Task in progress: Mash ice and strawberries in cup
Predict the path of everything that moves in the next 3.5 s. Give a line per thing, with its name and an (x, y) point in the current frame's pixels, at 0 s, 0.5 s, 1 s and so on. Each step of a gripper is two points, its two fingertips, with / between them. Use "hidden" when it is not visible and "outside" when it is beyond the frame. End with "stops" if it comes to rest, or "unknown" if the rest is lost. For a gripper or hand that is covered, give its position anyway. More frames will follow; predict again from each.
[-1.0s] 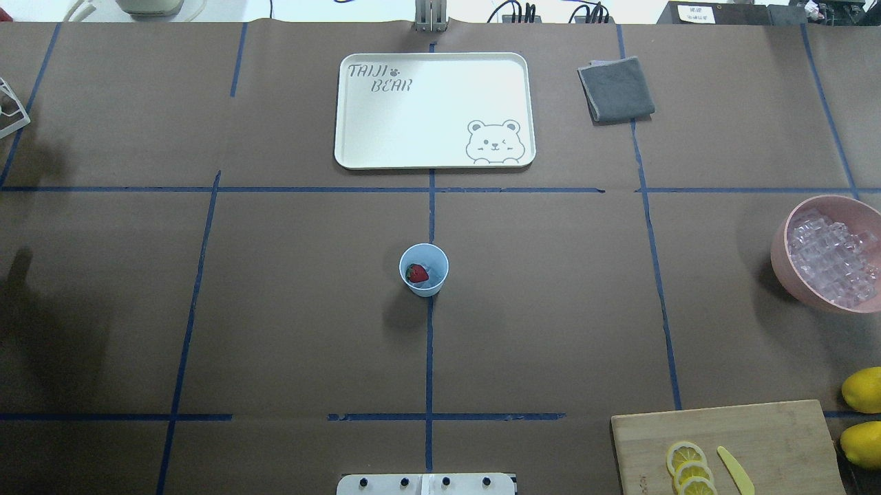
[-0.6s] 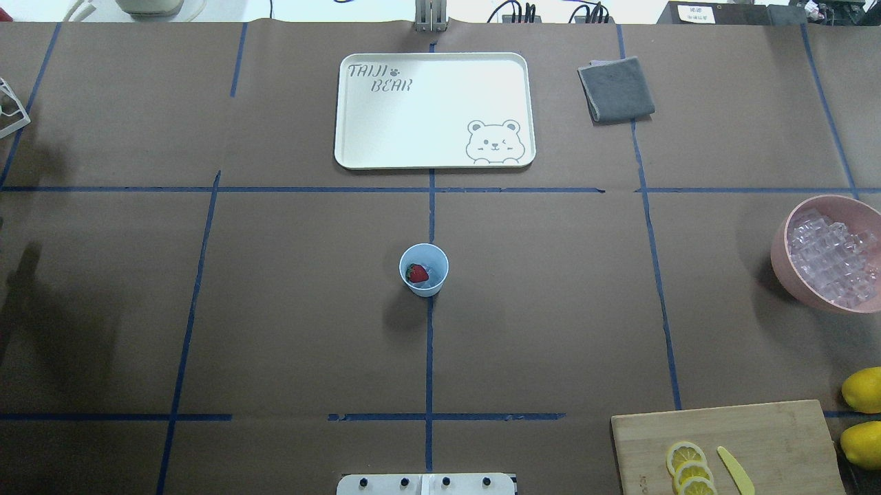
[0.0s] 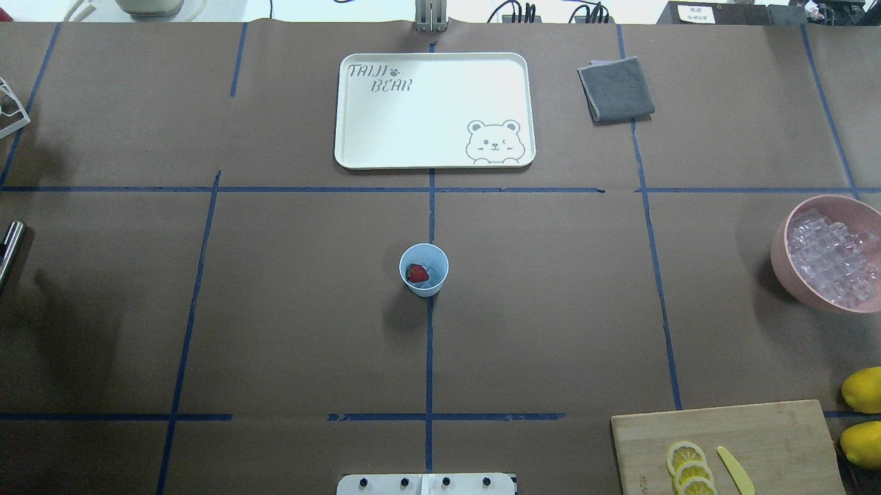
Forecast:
robot's left gripper: outside outside/(2, 244) outside outside outside outside stops

